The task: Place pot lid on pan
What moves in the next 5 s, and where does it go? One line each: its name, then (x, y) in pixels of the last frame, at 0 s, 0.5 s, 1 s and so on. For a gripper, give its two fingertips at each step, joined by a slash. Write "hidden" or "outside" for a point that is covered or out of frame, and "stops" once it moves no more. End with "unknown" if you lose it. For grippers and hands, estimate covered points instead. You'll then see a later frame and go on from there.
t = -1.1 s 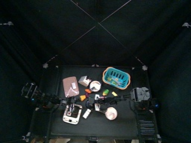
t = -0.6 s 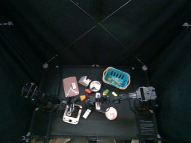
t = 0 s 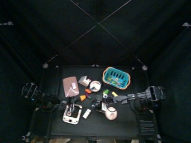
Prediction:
black pot lid: (97, 105) (102, 106) (104, 105) (107, 105) (109, 109) (110, 111) (111, 113) stops
robot's right gripper: (96, 106)/(96, 102) (102, 107)/(103, 103) (104, 106)/(105, 103) (106, 107)/(108, 103) (109, 111)/(111, 107) (109, 115)/(112, 112) stops

